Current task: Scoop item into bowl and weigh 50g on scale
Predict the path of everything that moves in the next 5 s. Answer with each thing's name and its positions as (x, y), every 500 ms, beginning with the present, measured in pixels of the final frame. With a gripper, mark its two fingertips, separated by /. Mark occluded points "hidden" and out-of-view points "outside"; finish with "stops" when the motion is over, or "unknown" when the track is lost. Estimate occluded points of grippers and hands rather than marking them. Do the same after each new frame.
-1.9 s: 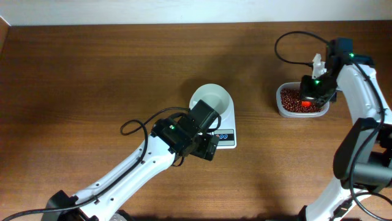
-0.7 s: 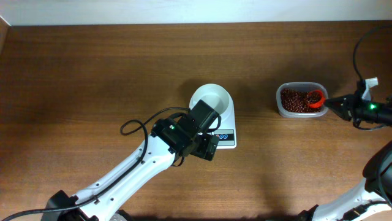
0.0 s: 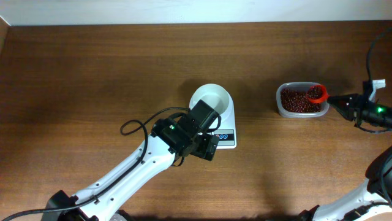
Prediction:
red measuring scoop: (321, 95) (320, 88) (315, 78) (281, 79) (244, 85) (228, 90) (222, 88) (223, 85) (221, 87) (219, 88) (215, 86)
robot's right gripper: (328, 99)/(328, 100) (329, 94)/(329, 94) (328, 85)/(328, 86) (293, 83)/(293, 83) (255, 89)/(255, 89) (232, 95)/(233, 95) (234, 83)/(234, 83) (229, 88)/(230, 88) (228, 90)/(228, 89) (227, 89)/(227, 89) (220, 91)/(220, 90)

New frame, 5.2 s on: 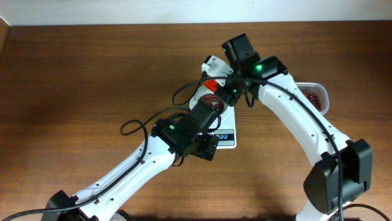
red measuring scoop: (214, 86) (260, 74) (320, 92) (306, 99) (311, 96) (317, 93) (316, 75) (292, 67) (241, 83) (222, 89) (218, 86)
robot's right gripper: (220, 90)/(220, 90) (269, 76)/(269, 76) (322, 94)/(322, 94) (303, 99)/(303, 99) (317, 97)/(317, 97) (325, 96)/(325, 96) (327, 74)/(327, 74) (306, 72)/(306, 73) (238, 91)/(238, 91) (231, 81)/(231, 81) (224, 86)/(224, 86)

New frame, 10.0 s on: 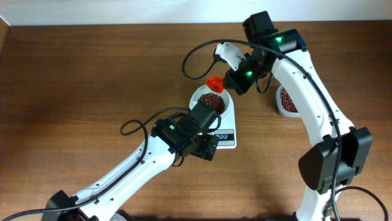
red measuring scoop: (218, 84) (217, 84) (217, 83) (217, 83) (217, 83) (216, 87) (215, 86) (250, 79) (292, 78) (298, 86) (301, 89)
robot's right gripper: (224, 85)/(224, 85) (224, 85)/(224, 85) (224, 85)/(224, 85) (224, 84)/(224, 84) (222, 86)/(222, 86) (222, 84)/(222, 84) (222, 89)/(222, 89) (248, 75)/(249, 75) (310, 82)/(310, 82) (300, 90)/(301, 90) (310, 87)/(310, 87)

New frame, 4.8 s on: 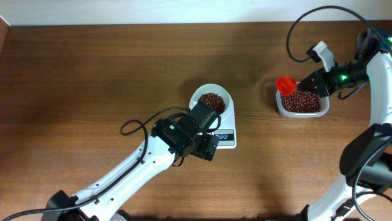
red measuring scoop: (290, 86) (311, 93) (307, 99) (315, 95) (316, 93) (316, 90) (313, 81) (245, 82) (220, 82) (217, 82) (219, 78)
robot's right gripper: (299, 87)/(299, 87) (314, 96)/(314, 96) (309, 101)/(309, 101) (320, 95)/(320, 95) (320, 95)/(320, 95) (317, 92)/(317, 92) (325, 82)/(325, 82) (258, 77)/(258, 77) (224, 87)/(224, 87) (224, 84)/(224, 84) (226, 80)/(226, 80)

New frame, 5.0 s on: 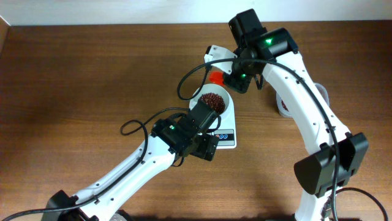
red measuring scoop: (219, 78) (229, 68) (260, 64) (291, 61) (304, 64) (312, 71) (315, 83) (306, 91) (303, 91) (306, 91) (314, 87)
robot's left gripper: (180, 137)/(210, 147) (180, 137)/(210, 147) (180, 137)/(210, 147) (175, 116)/(205, 121) (69, 65)/(96, 48) (156, 102)/(187, 107) (182, 141)/(211, 149) stops
robot's right gripper: (226, 80)/(226, 80) (236, 69)/(236, 68) (289, 59)/(289, 59) (302, 62)/(302, 62) (318, 54)/(318, 54) (317, 79)/(317, 79) (319, 83)/(319, 83) (315, 87)/(315, 87) (302, 96)/(302, 96) (308, 90)/(308, 90) (323, 89)/(323, 89)

